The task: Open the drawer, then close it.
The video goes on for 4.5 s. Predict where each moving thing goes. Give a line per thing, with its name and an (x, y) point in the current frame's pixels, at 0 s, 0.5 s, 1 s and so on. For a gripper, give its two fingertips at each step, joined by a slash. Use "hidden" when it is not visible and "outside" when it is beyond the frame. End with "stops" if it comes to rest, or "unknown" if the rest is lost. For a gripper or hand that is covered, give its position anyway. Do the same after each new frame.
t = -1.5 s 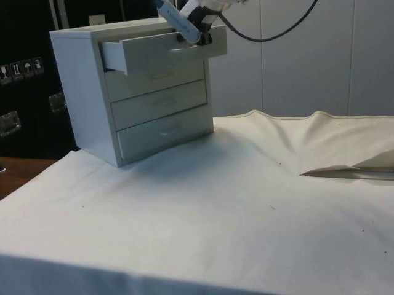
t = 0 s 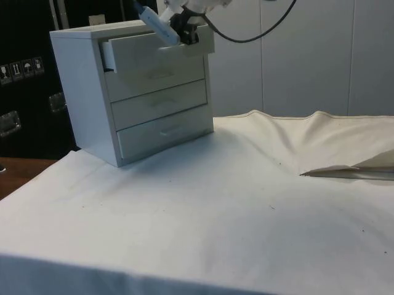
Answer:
white drawer with handle: (161, 47) (158, 47) (155, 46) stops
black robot gripper: (167, 38)/(172, 37) (163, 39)/(168, 38) (159, 39)/(164, 39) (156, 40)/(161, 39) (159, 40)/(164, 39) (165, 41)/(170, 40) (169, 41)/(174, 41) (168, 38)/(173, 38) (166, 35)/(171, 34) (164, 33)/(169, 32)

